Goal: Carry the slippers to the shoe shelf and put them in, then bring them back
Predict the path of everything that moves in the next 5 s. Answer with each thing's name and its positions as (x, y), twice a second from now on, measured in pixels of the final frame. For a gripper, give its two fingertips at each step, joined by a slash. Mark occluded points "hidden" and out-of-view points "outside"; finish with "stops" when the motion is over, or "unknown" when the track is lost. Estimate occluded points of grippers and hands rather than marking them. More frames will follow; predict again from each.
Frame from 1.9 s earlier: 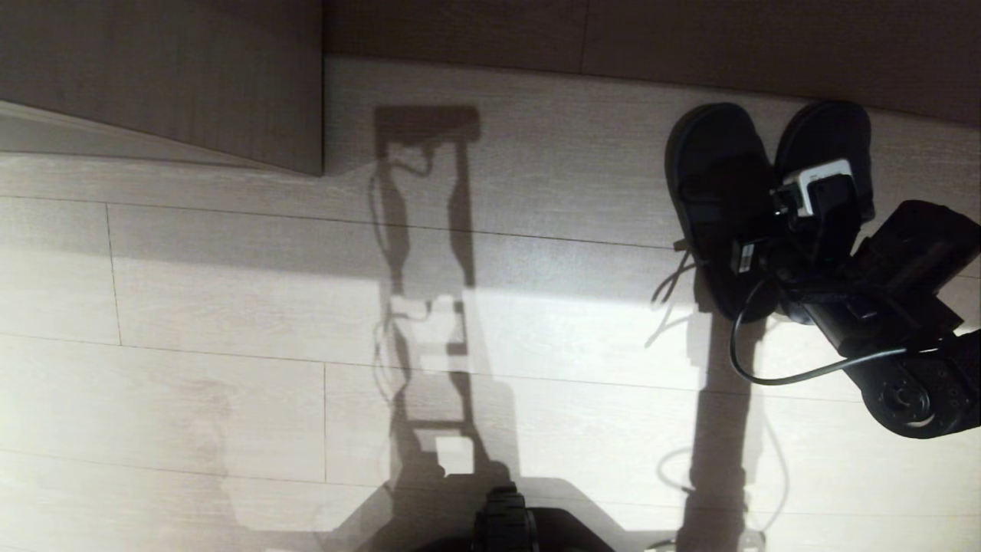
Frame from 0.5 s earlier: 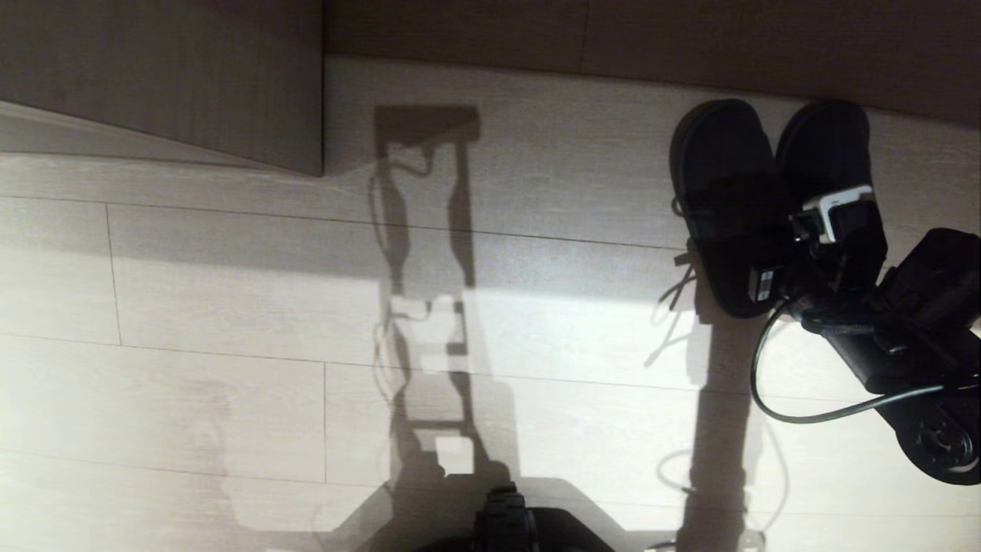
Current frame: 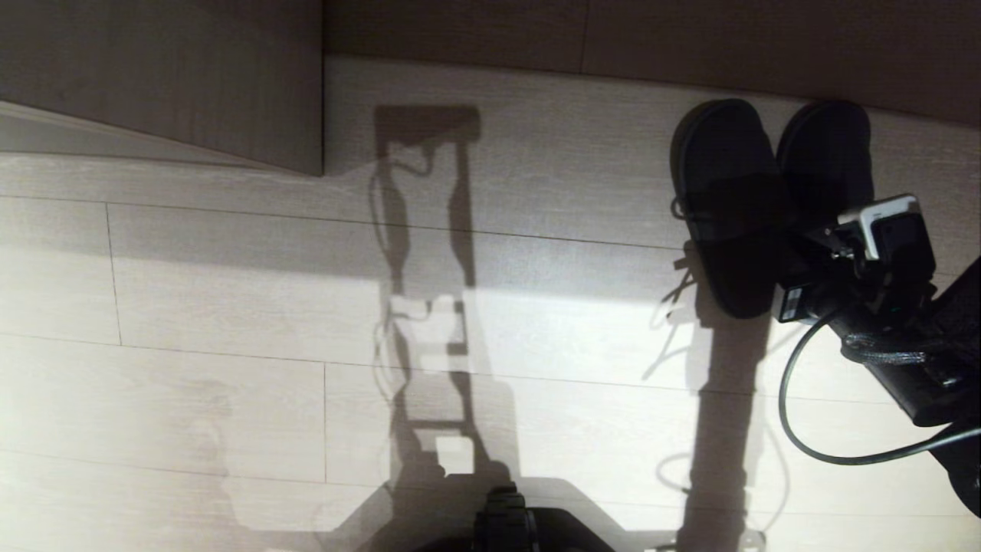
black slipper: (733, 207) (733, 207) (733, 207) (733, 207) (733, 207) (733, 207) (725, 212) (698, 236) (672, 262) (654, 285) (641, 307)
robot's right gripper: (786, 237)/(789, 236) (878, 249)/(881, 249) outside outside outside outside outside stops

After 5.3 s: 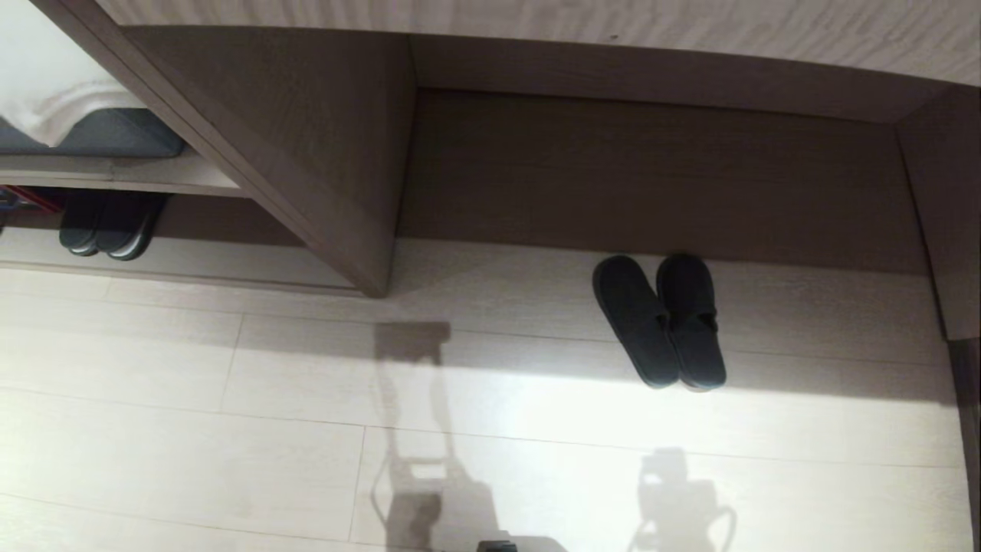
black slipper: (635, 319) (625, 342) (618, 363) (613, 385) (609, 407) (605, 429) (603, 452) (602, 476) (599, 495) (580, 493) (547, 484)

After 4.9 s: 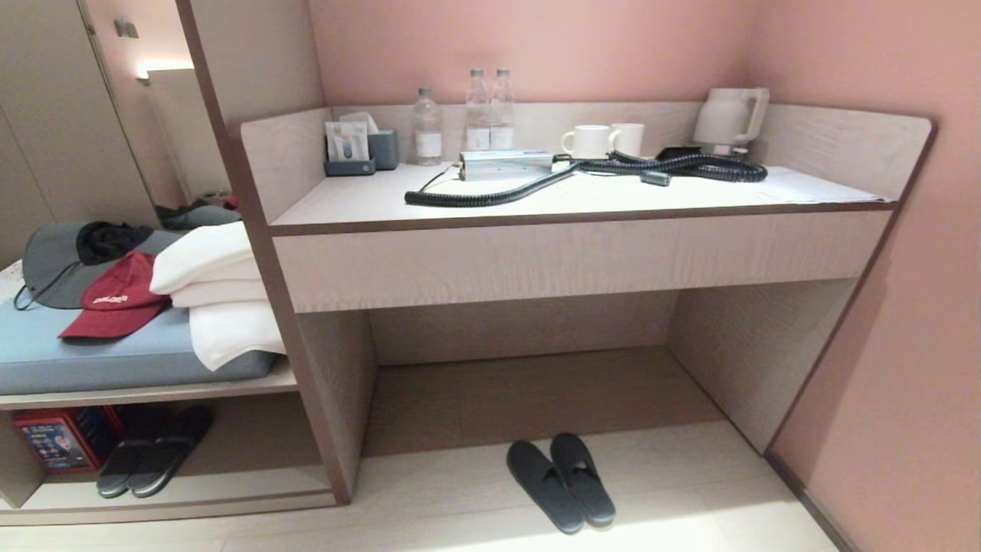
black slipper: (544, 485) (562, 484) (592, 485) (639, 490) (686, 496) (743, 504) (776, 508) (764, 489) (745, 460) (727, 433) (712, 409)

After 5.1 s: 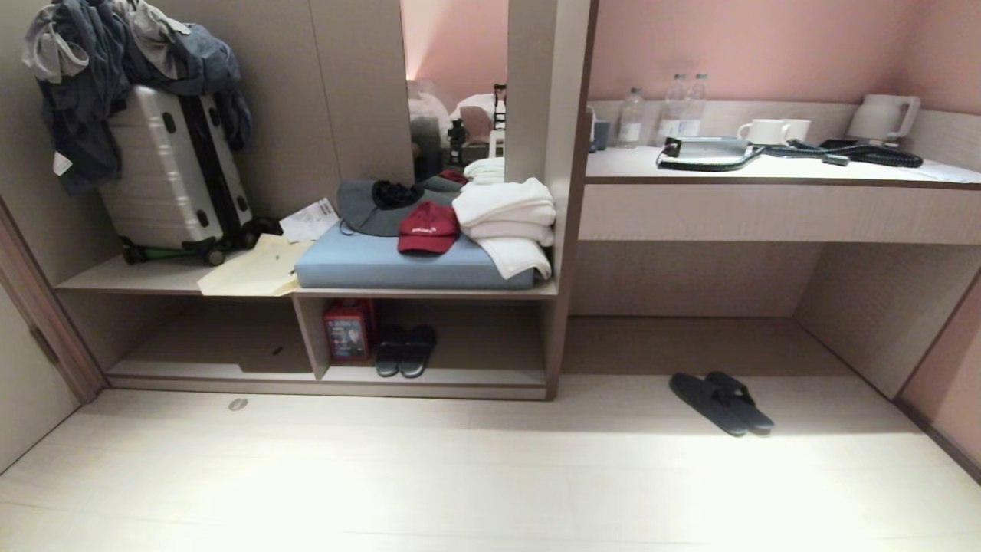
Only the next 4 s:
black slipper: (708, 403) (695, 384) (684, 367) (674, 351) (665, 336) (658, 326) stops

